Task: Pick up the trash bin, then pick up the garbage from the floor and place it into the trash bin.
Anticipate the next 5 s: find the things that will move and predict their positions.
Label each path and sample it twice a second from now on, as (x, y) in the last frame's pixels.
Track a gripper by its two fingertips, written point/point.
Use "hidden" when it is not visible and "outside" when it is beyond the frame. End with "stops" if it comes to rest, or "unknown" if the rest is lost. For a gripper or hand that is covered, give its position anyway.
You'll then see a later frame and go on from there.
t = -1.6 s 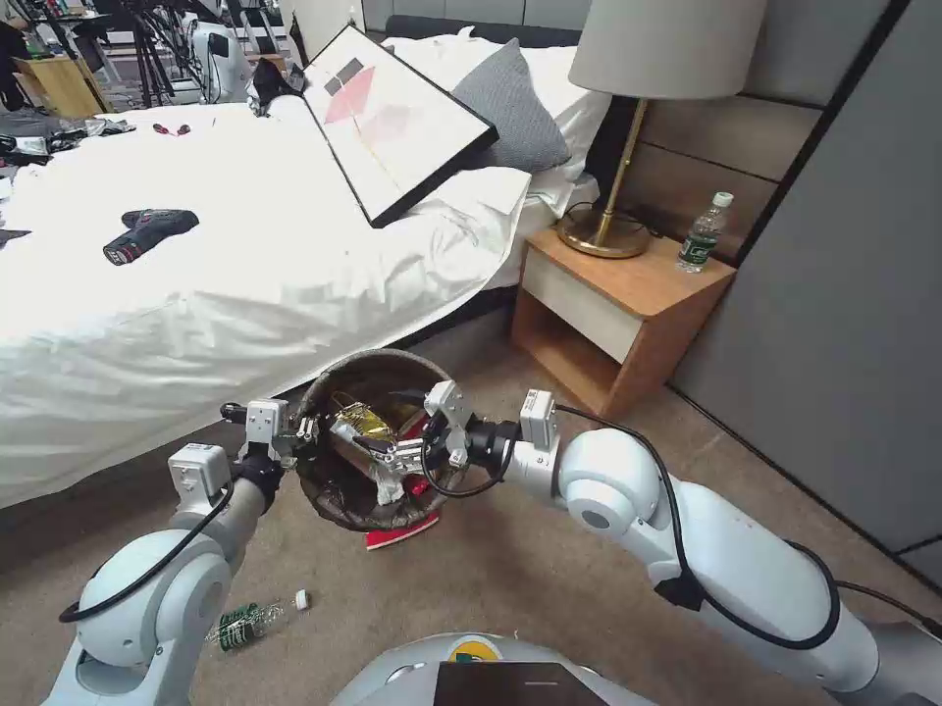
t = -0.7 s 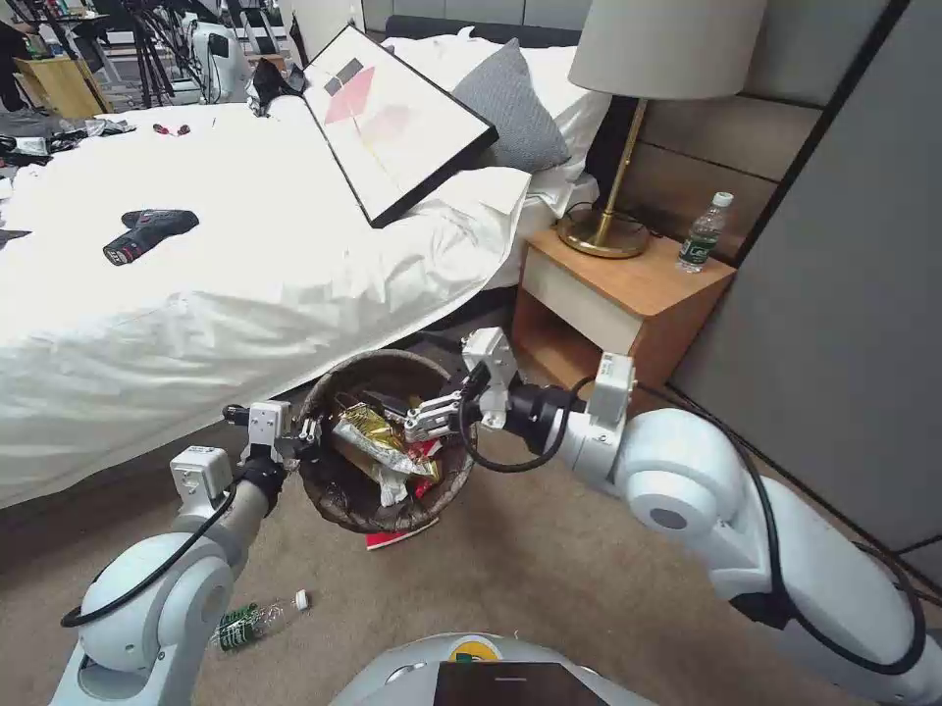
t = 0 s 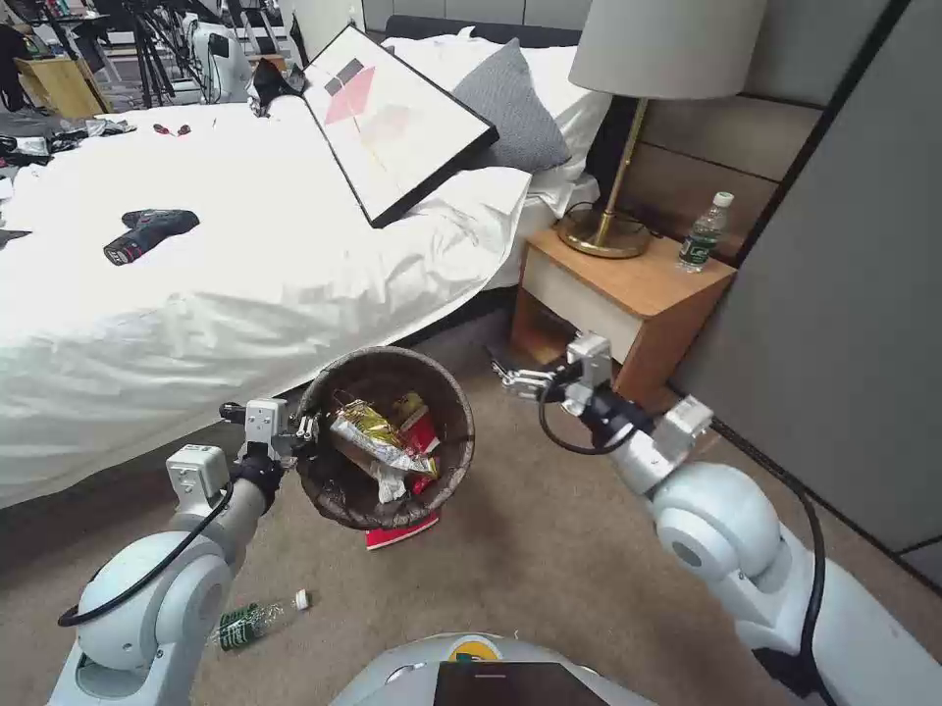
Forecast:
flattened red paper cup: (400, 525) (400, 525) (400, 525) (405, 523) (414, 519) (436, 512) (460, 511) (484, 510) (508, 513) (538, 523) (571, 537)
clear plastic bottle with green label: (258, 622) (258, 622) (258, 622) (263, 616) (272, 606) (297, 585) (323, 567) (349, 549) (374, 538) (401, 528) (431, 519)
robot's right gripper: (553, 321)/(497, 348) (630, 359)/(565, 375) (665, 395)/(593, 401) stops

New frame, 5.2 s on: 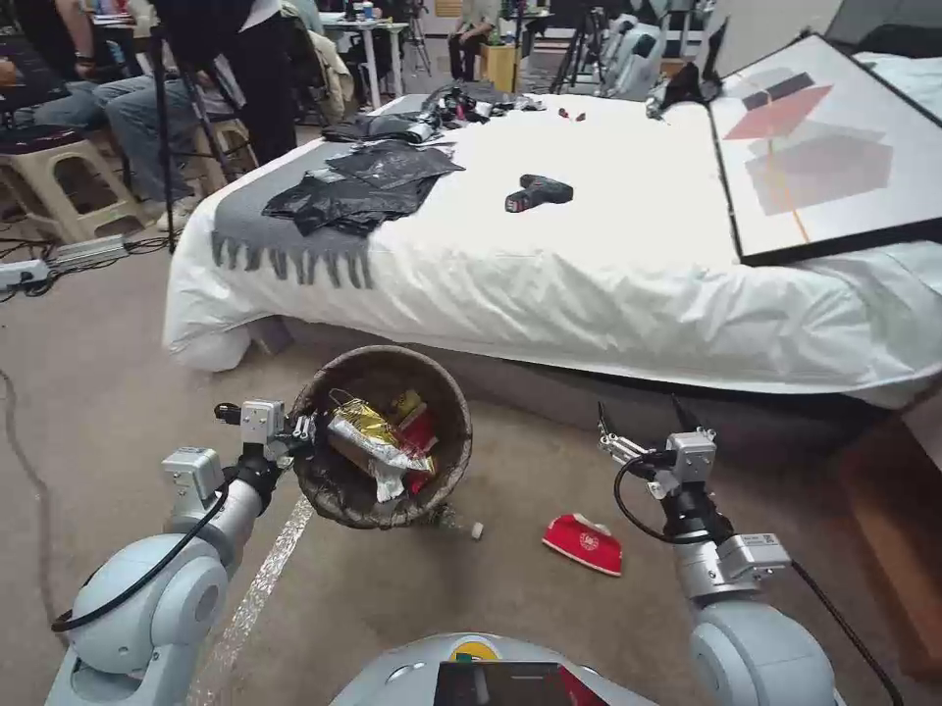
flattened red paper cup: (584, 543) (615, 563) (643, 584) (649, 590) stops
clear plastic bottle with green label: (445, 516) (474, 515) (500, 519) stops
robot's right gripper: (671, 399)/(601, 403) (673, 400)/(604, 403) (674, 400)/(605, 404) (702, 425)/(636, 432) (691, 466)/(635, 479) (666, 519)/(621, 536) (665, 554)/(622, 568) (667, 549)/(625, 558) (655, 547)/(613, 554) (656, 556)/(614, 565) (657, 563)/(615, 572)

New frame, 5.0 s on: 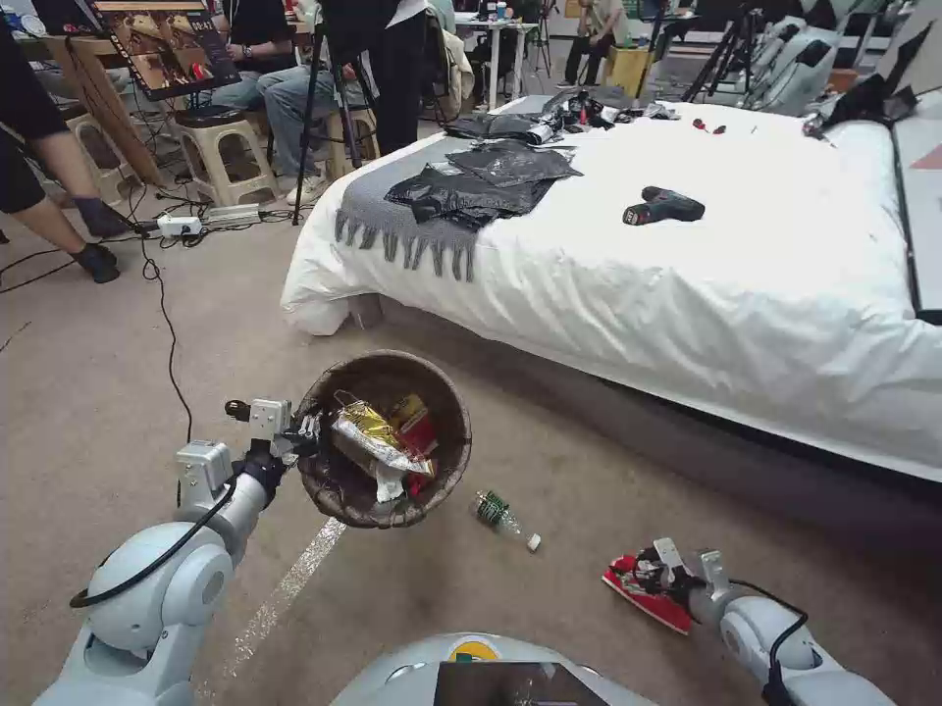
flattened red paper cup: (649, 591) (650, 593) (651, 594) (647, 594) (645, 593) (642, 585) (631, 532) (598, 404) (540, 347) (443, 331) (404, 356)
robot's right gripper: (657, 563)/(615, 572) (657, 570)/(615, 580) (660, 578)/(618, 589) (651, 584)/(625, 590) (639, 586)/(633, 588) (638, 580)/(633, 581) (637, 526)/(637, 526) (598, 390)/(598, 390) (540, 333)/(540, 333) (442, 318)/(442, 318) (395, 343)/(394, 343)

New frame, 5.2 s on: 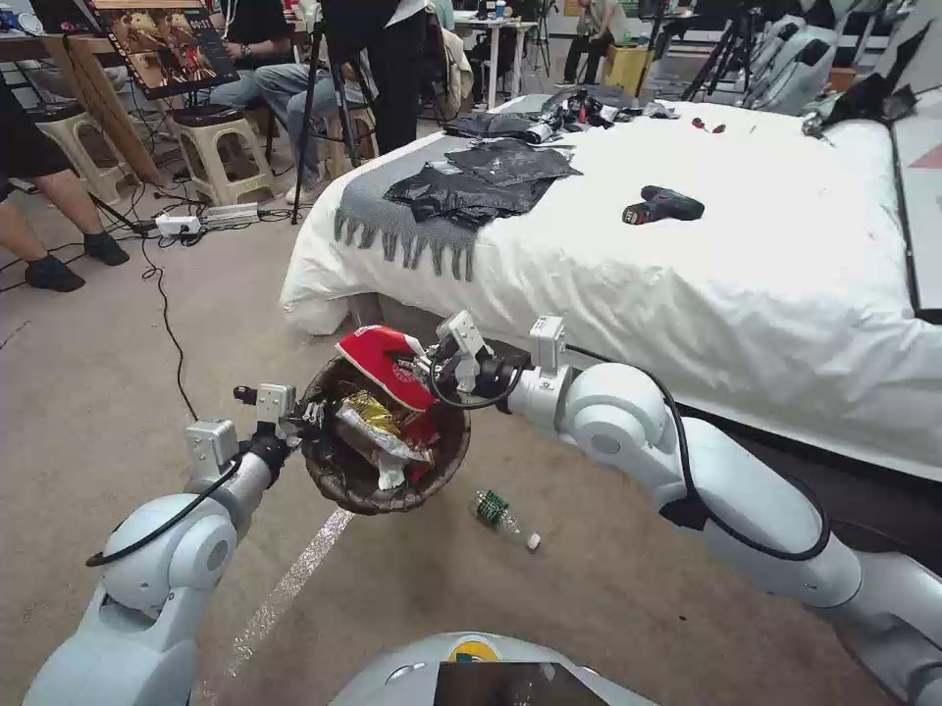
flattened red paper cup: (389, 366) (381, 388) (368, 397) (418, 421) (420, 413) (418, 409) stops
robot's right gripper: (390, 353)/(390, 353) (379, 371)/(379, 371) (378, 370)/(367, 380) (393, 352)/(356, 387) (400, 338)/(353, 381) (451, 285)/(402, 323) (524, 345)/(483, 380) (528, 410)/(495, 443) (538, 445)/(508, 477) (541, 463)/(511, 495) (528, 479)/(498, 511)

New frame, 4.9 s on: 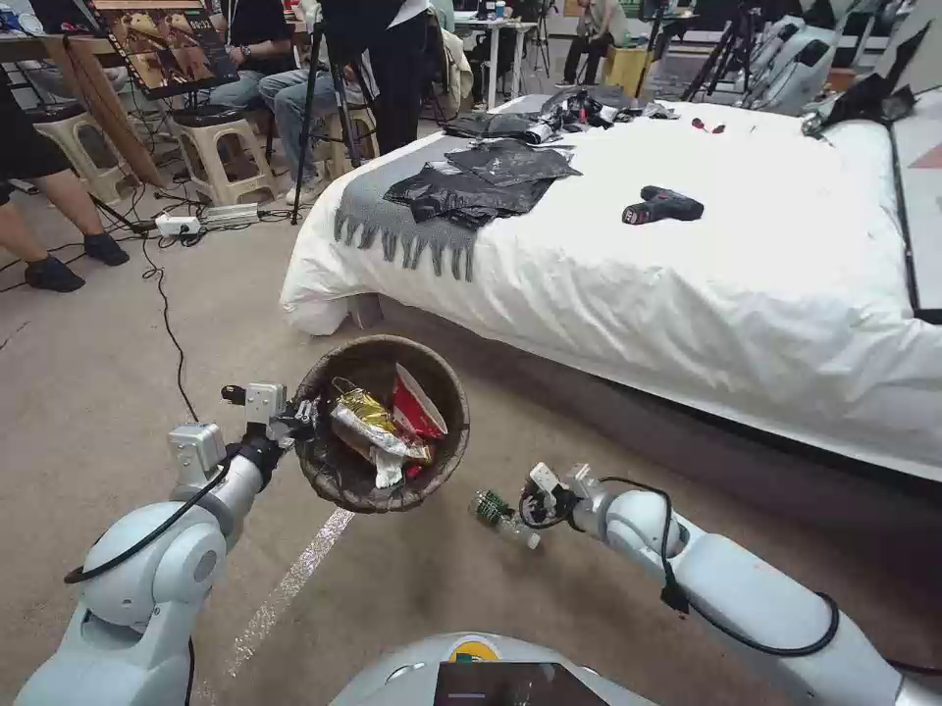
clear plastic bottle with green label: (505, 521) (505, 521) (505, 521) (505, 520) (505, 520) (506, 516) (510, 510) (514, 503) (522, 463) (529, 400) (500, 342)
robot's right gripper: (532, 480)/(502, 512) (522, 484)/(492, 516) (516, 490)/(487, 523) (518, 487)/(489, 518) (517, 484)/(489, 515) (509, 485)/(484, 514) (499, 494)/(488, 505) (501, 489)/(492, 497) (516, 442)/(507, 450) (520, 380)/(508, 387) (506, 299)/(493, 308)

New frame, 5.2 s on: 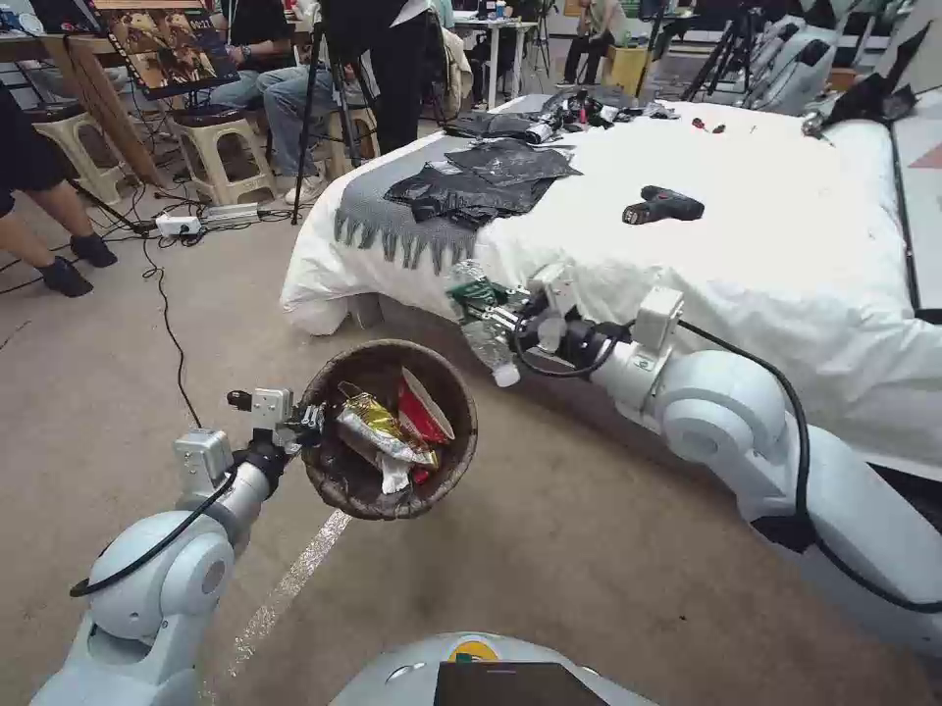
clear plastic bottle with green label: (480, 321) (443, 343) (406, 365) (392, 377) (391, 403) (382, 438) (367, 449) (365, 449) (362, 449) (359, 452) (356, 455)
robot's right gripper: (476, 288)/(463, 298) (397, 331)/(385, 345) (380, 343)/(368, 357) (378, 347)/(366, 360) (382, 348)/(357, 375) (398, 337)/(355, 386) (403, 330)/(358, 379) (433, 305)/(386, 350) (542, 301)/(488, 331) (615, 357)/(554, 375) (661, 396)/(592, 400)

